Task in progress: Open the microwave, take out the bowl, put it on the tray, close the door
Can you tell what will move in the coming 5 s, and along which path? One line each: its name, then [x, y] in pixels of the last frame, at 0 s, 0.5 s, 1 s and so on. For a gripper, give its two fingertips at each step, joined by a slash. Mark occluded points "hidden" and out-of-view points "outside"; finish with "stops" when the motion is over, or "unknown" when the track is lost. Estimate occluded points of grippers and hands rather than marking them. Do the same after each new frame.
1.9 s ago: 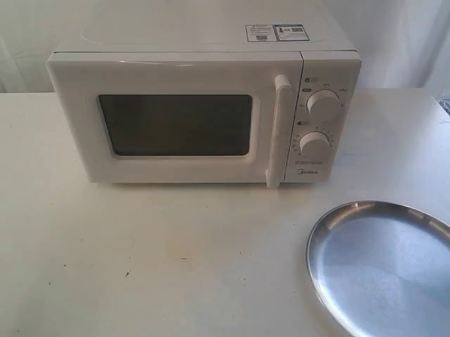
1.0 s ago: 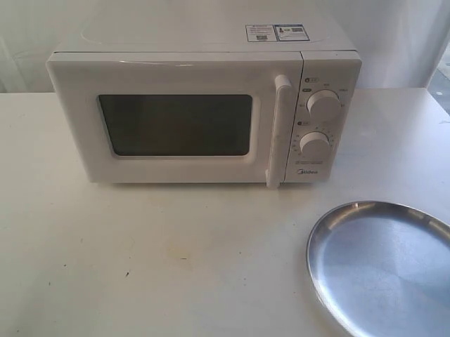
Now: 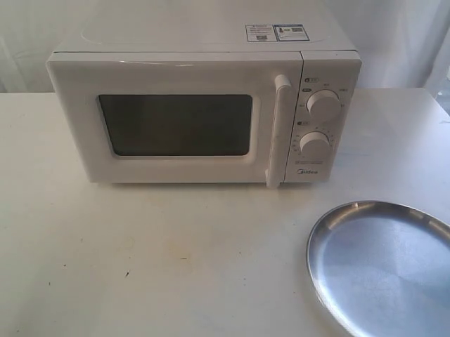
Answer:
white microwave door: [179, 122] [179, 122] [179, 122] [179, 122] [174, 136] [176, 145] [169, 152] [169, 152] [169, 152] [144, 177] [88, 209]
robot's right gripper: outside [315, 117]/[316, 117] [276, 156]/[294, 135] [255, 152]/[267, 138] [244, 177]/[247, 169] [255, 197]/[258, 189] [255, 212]/[256, 196] [297, 73]/[297, 73] [292, 141]/[292, 141] [261, 159]/[261, 158] [219, 141]/[219, 141]

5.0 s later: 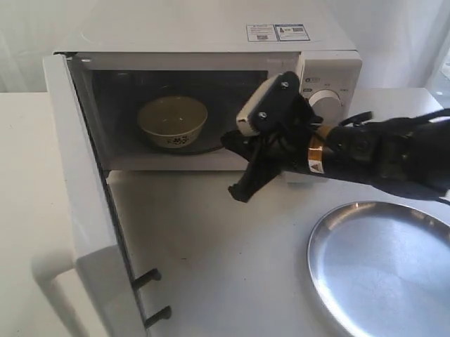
white microwave door: [88, 209] [48, 205] [42, 204] [44, 205] [44, 204] [43, 204] [42, 204] [42, 204] [42, 204] [42, 204] [63, 198]
cream patterned bowl: [172, 122] [172, 122] [172, 122] [185, 116] [313, 201] [377, 249] [408, 272] [413, 274] stops
robot's right gripper: [219, 141]/[219, 141] [179, 153]/[194, 122] [157, 155]/[168, 124] [169, 150]/[171, 148] [254, 218]/[257, 216] [408, 307]/[412, 305] [356, 269]/[385, 255] [206, 166]/[207, 166] outside outside outside

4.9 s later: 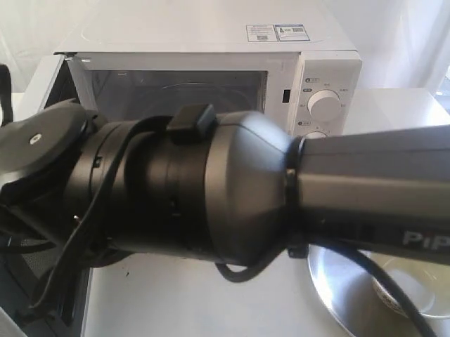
white microwave door: [42, 204] [144, 177] [169, 151] [175, 135] [179, 125] stops
robot's right gripper: outside [96, 102]/[96, 101] [209, 84]/[209, 84] [245, 60]/[245, 60] [226, 74]/[226, 74] [246, 62]/[246, 62] [243, 65]/[243, 65] [286, 55]/[286, 55] [120, 165]/[120, 164] [4, 315]/[4, 314] [171, 154]/[171, 154]

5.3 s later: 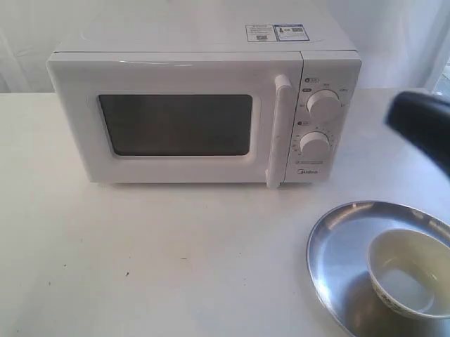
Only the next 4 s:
robot's right gripper: [399, 97]/[399, 97] outside outside outside outside outside outside stops

